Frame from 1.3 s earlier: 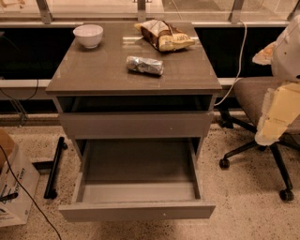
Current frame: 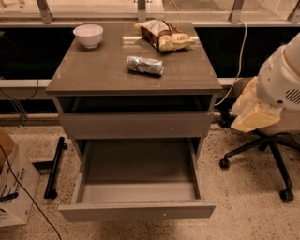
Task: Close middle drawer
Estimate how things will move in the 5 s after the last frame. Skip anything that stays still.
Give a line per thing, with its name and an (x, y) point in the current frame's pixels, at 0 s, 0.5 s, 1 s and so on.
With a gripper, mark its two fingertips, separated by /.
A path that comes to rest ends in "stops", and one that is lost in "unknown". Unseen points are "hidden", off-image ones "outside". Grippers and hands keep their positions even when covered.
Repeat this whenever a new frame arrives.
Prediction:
white gripper with yellow fingers: (232, 112)/(233, 126) (216, 140)/(216, 149) (210, 150)/(211, 157) (202, 158)/(202, 164) (194, 173)/(195, 178) (190, 184)/(191, 189) (190, 196)/(191, 201) (188, 197)/(189, 202) (184, 200)/(186, 205) (182, 206)/(183, 211) (180, 212)/(181, 217)

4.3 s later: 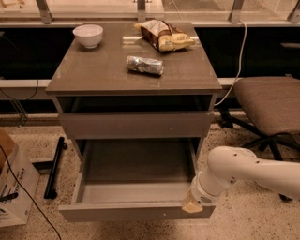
grey wooden drawer: (138, 179) (138, 179) (138, 179) (138, 174) (138, 170) (138, 165) (138, 160) (138, 154) (138, 150) (138, 148) (138, 145)
white gripper with yellow fingers: (182, 204)/(183, 209) (181, 210)/(182, 215) (180, 214)/(181, 218) (180, 213)/(181, 218) (179, 210)/(180, 215) (176, 206)/(177, 211) (173, 199)/(175, 204) (171, 191)/(173, 195) (172, 182)/(173, 186) (173, 174)/(174, 177) (173, 169)/(174, 172)

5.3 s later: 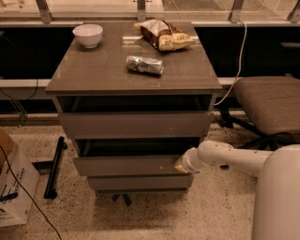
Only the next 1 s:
white gripper with yellow fingers: (174, 164)/(175, 167) (176, 162)/(174, 173) (180, 154)/(171, 187)

